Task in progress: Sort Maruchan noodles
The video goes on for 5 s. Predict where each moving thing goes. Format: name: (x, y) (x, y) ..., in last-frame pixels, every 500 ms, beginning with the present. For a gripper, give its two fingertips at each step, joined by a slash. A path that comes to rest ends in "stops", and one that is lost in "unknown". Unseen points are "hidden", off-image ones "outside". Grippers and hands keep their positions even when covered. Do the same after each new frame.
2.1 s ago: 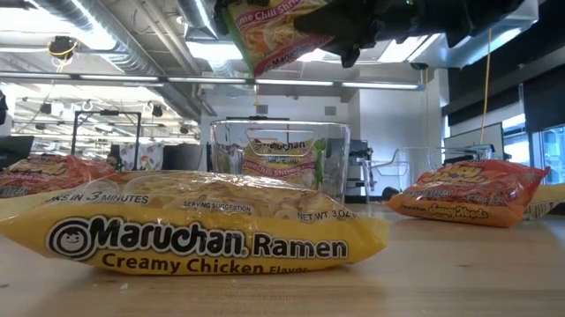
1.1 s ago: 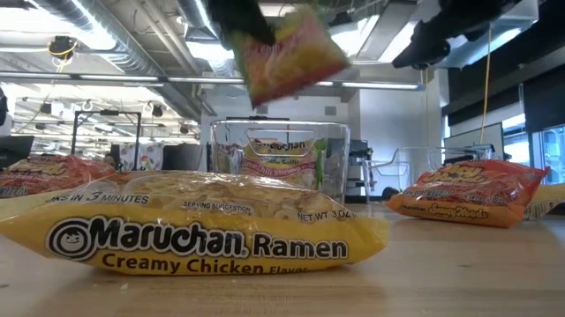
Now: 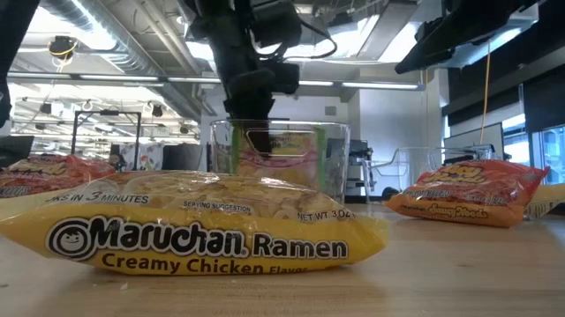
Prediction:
red and orange Saucy Noods packet: (470, 194) (470, 194) (470, 194) (470, 194) (470, 194) (470, 194) (470, 194) (468, 196) (463, 199) (452, 191) (453, 195)
yellow ramen packet: (516, 201) (516, 201) (516, 201) (516, 201) (516, 201) (516, 201) (516, 201) (510, 201) (505, 200) (486, 200) (486, 200)
robot's left gripper: (267, 158)/(269, 157) (262, 129)/(265, 124) (280, 59)/(282, 41) (301, 10)/outside (305, 54)/(309, 31) (307, 68)/(312, 47) (307, 70)/(312, 51) (307, 66)/(309, 42) stops
robot's right gripper: (415, 57)/(399, 70) (410, 76)/(395, 84) (436, 80)/(415, 91) (531, 52)/(481, 77) (500, 53)/(481, 79) (482, 117)/(487, 133) (464, 159)/(472, 174) (460, 180)/(463, 196) (458, 190)/(458, 192) (439, 154)/(439, 154) (446, 158)/(445, 165)

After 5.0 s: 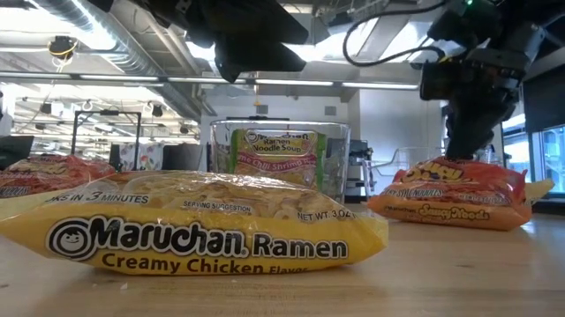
red and orange Saucy Noods packet: (453, 195) (451, 196) (448, 197) (443, 198) (437, 198) (432, 197) stops
yellow ramen packet: (486, 200) (477, 199) (474, 199) (461, 199) (447, 199) (441, 199) (441, 199) (441, 199) (441, 199) (441, 199) hidden
robot's left gripper: (307, 65)/(308, 41) (306, 65)/(308, 40) (306, 65)/(308, 40) (306, 65)/(308, 41) (306, 65)/(308, 41) (311, 55)/(314, 27) (365, 38)/(382, 2) (437, 59)/(487, 25) (448, 106)/(501, 84) (446, 138)/(496, 127) (449, 160)/(503, 152)
robot's right gripper: (446, 158)/(445, 165) (445, 179)/(441, 199) (446, 179)/(440, 197) (441, 189)/(433, 209) (428, 191)/(427, 192) (429, 147)/(429, 147) (441, 123)/(425, 139) (493, 114)/(453, 133) (489, 152)/(461, 154) (465, 161)/(446, 164) (543, 158)/(487, 180)

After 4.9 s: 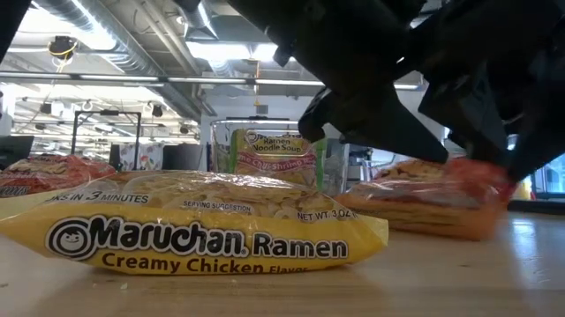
red and orange Saucy Noods packet: (429, 199) (441, 198) (452, 197) (460, 196) (466, 195) (473, 193) (482, 187) (500, 175) (499, 189) (503, 191) (496, 194)
robot's left gripper: (450, 155)/(504, 146) (436, 175)/(487, 169) (406, 161)/(450, 152) (376, 217)/(409, 223) (387, 219)/(422, 223) (395, 214)/(430, 216) (399, 210)/(435, 211) (426, 206)/(469, 199) (409, 212)/(449, 206) (418, 214)/(461, 205) (422, 221)/(466, 210)
robot's right gripper: (509, 179)/(469, 189) (533, 161)/(486, 179) (518, 144)/(492, 167) (475, 158)/(473, 192) (474, 155)/(467, 203) (489, 144)/(483, 203) (522, 154)/(513, 216) (503, 134)/(502, 205) outside (493, 132)/(498, 188) (516, 89)/(510, 147)

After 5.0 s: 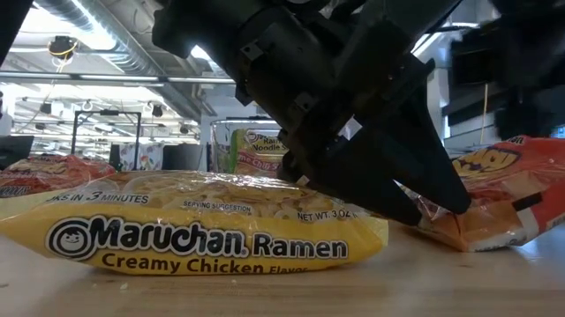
red and orange Saucy Noods packet: (496, 194) (496, 194) (495, 194) (489, 195) (481, 197) (480, 200) (481, 201) (478, 192) (464, 113) (413, 70) (400, 104)
robot's left gripper: (422, 221)/(466, 210) (421, 218)/(464, 208) (417, 214)/(460, 204) (418, 205)/(458, 195) (439, 189)/(481, 175) (449, 177)/(495, 158) outside (486, 63)/(545, 10) (412, 11)/outside (425, 5)/outside (421, 16)/outside
robot's right gripper: (516, 89)/(510, 147) (538, 110)/(540, 165) (509, 152)/(512, 199) (464, 178)/(470, 212) (448, 167)/(442, 199) (458, 169)/(449, 203) (478, 182)/(460, 204) (478, 184)/(465, 194) (455, 103)/(448, 107) (412, 69)/(409, 66) (400, 104)/(398, 101)

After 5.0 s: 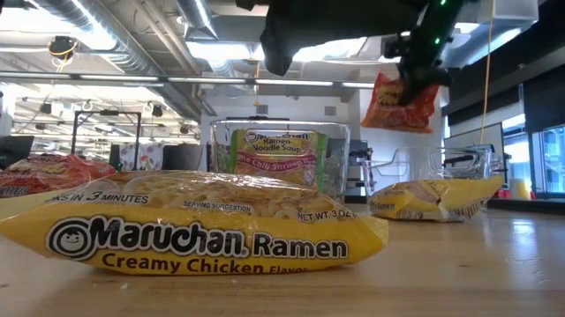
red and orange Saucy Noods packet: (400, 104) (400, 136) (401, 169) (401, 179) stops
robot's left gripper: (421, 16)/outside (425, 11)/outside (426, 11)/outside (426, 10)/outside (436, 1)/outside outside outside outside outside (465, 3)/outside outside
robot's right gripper: (400, 104)/(398, 101) (398, 140)/(396, 137) (401, 165)/(398, 162) (400, 173)/(396, 170) (403, 169)/(394, 159) (403, 155)/(396, 144) (397, 97)/(393, 87) (508, 15)/(468, 46) outside outside outside

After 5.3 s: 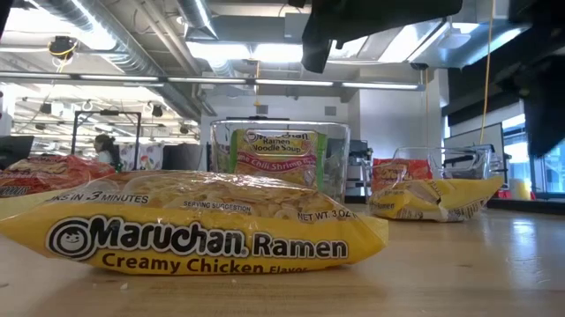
red and orange Saucy Noods packet: hidden hidden (501, 212) (501, 212) (501, 212) (496, 211) (490, 210) (488, 209) (487, 209) (492, 167) (496, 137)
robot's left gripper: outside outside (464, 4)/outside (454, 53)/(499, 0) (494, 159)/(551, 136) (471, 214)/(523, 205) (468, 216)/(520, 207) (469, 215)/(521, 207) (468, 212)/(520, 205) (452, 145)/(502, 125) (484, 119)/(546, 87)
robot's right gripper: outside/(546, 154) outside (524, 198)/(498, 188) (550, 88)/(524, 99) outside/(531, 188) (541, 150)/(517, 197) (516, 193)/(509, 236) (485, 186)/(478, 231) (479, 193)/(468, 223) (495, 167)/(479, 190) (484, 90)/(464, 110)

